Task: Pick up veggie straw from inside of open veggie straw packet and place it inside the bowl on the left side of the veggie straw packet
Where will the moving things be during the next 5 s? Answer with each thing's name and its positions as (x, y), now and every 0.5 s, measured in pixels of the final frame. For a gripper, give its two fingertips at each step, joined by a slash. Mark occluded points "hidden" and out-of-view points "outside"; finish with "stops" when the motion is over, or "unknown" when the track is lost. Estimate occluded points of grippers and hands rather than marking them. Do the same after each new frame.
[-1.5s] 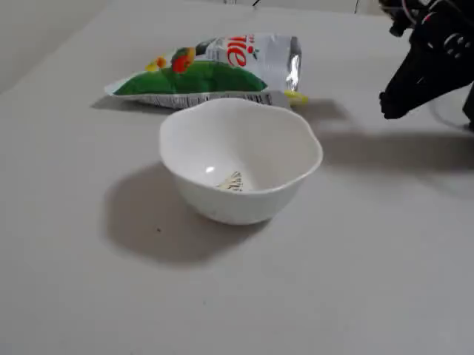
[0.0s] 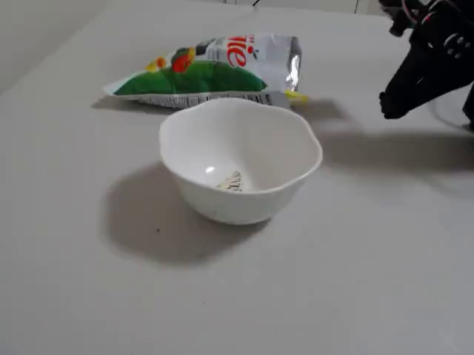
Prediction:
yellow veggie straw: (284, 93) (284, 93) (284, 93) (284, 93) (284, 93) (284, 93) (284, 93) (286, 93) (293, 91) (297, 78) (322, 44)
black robot gripper: (382, 107)/(387, 115) (381, 108)/(386, 117) (379, 110)/(385, 118) (362, 99)/(371, 106) (319, 72)/(338, 77) (296, 74)/(317, 78) (289, 87)/(306, 87) (288, 92)/(301, 92) (289, 94)/(303, 96) (293, 85)/(305, 88) (320, 56)/(332, 60)

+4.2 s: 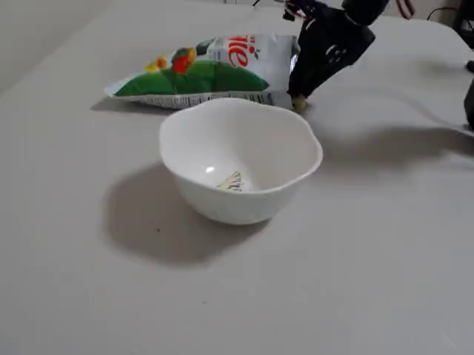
yellow veggie straw: (293, 89) (300, 70) (337, 27) (320, 46) (268, 124) (236, 183) stops
black robot gripper: (290, 94)/(301, 97) (295, 80)/(307, 83) (336, 40)/(348, 44) (325, 65)/(337, 67) (272, 142)/(286, 141) (236, 156)/(272, 146) (284, 46)/(295, 49) outside outside outside (368, 101)/(372, 108)

